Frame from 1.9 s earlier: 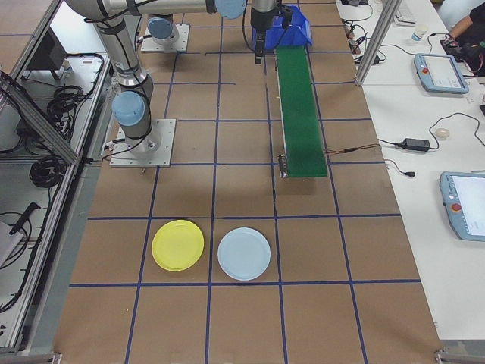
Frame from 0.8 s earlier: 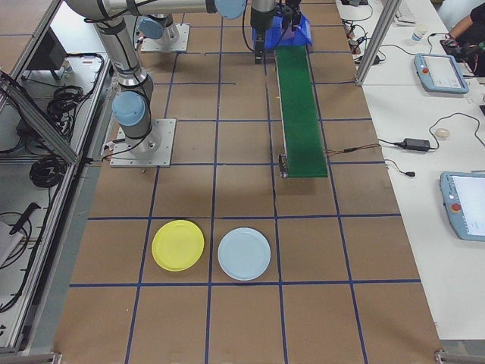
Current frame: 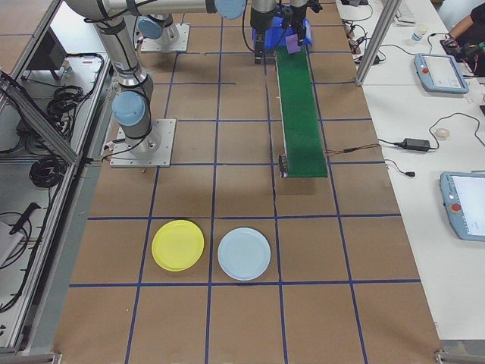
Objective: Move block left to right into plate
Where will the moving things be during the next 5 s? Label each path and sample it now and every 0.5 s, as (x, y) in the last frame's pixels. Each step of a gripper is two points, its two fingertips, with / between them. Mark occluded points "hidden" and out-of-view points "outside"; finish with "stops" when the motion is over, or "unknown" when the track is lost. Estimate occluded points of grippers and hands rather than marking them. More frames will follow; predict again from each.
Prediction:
purple block: (293, 44) (294, 49) (296, 55) (297, 60) (297, 64) (298, 69) (298, 73) (299, 77) (299, 82) (300, 87) (301, 93)
right gripper: (301, 44)/(293, 39) (300, 35)/(294, 29) (299, 25)/(295, 20) (297, 19)/(294, 14) (294, 19)/(291, 14) (292, 21)/(289, 16) (290, 22)/(287, 17) (289, 24)/(286, 19) (289, 25)/(286, 20) (289, 29)/(287, 23) (289, 33)/(288, 26)

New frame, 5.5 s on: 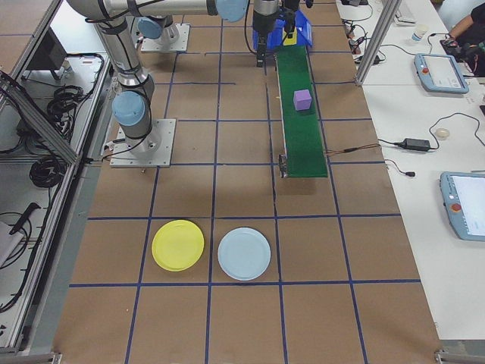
purple block: (302, 99) (303, 105) (304, 111) (304, 116) (305, 120) (305, 141) (306, 162) (295, 187) (274, 214) (253, 241) (245, 252)
yellow block: (289, 36) hidden hidden hidden (293, 57) (294, 62) (295, 67) (295, 72) (296, 76) (297, 81) (297, 85)
left gripper: (260, 66)/(260, 61) (274, 85)/(275, 79) (289, 104)/(290, 97) (298, 116)/(298, 106) (307, 126)/(305, 114) (306, 148)/(305, 135) (305, 171)/(305, 156) (293, 198)/(293, 181) (271, 228)/(271, 209) (250, 258)/(249, 237) (256, 250)/(254, 230)
right gripper: (289, 38)/(289, 30) (291, 33)/(289, 26) (292, 27)/(289, 22) outside outside outside outside outside outside outside outside

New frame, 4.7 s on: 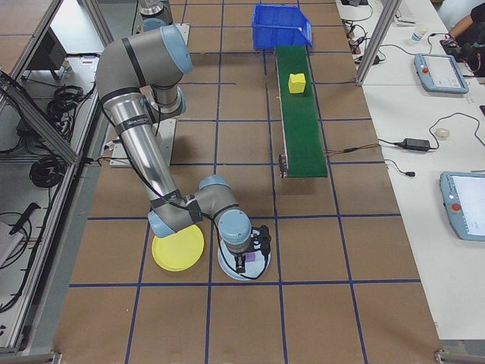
yellow block: (297, 83) (298, 87) (298, 91) (299, 96) (299, 101) (300, 107) (302, 120) (294, 150) (248, 188) (202, 227) (183, 243)
left gripper: (241, 271)/(240, 248) (267, 235)/(264, 217) (285, 195)/(282, 180) (292, 146)/(290, 132) (298, 109)/(298, 97) (301, 113)/(300, 102) (304, 125)/(303, 114) (295, 156)/(294, 143) (245, 200)/(247, 183) (195, 244)/(200, 222) (176, 262)/(182, 239)

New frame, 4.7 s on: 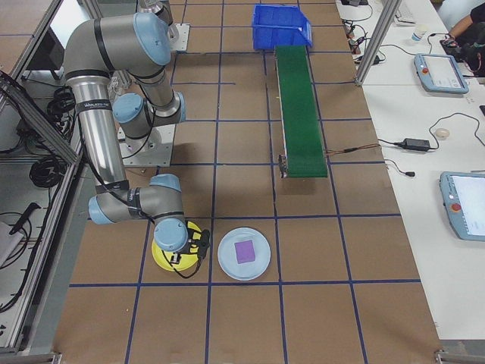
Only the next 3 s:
left gripper: (175, 262)/(181, 238) (177, 262)/(183, 240) (179, 262)/(186, 242) (196, 246)/(200, 228) (223, 218)/(223, 203) (247, 186)/(245, 174) (261, 163)/(258, 152)

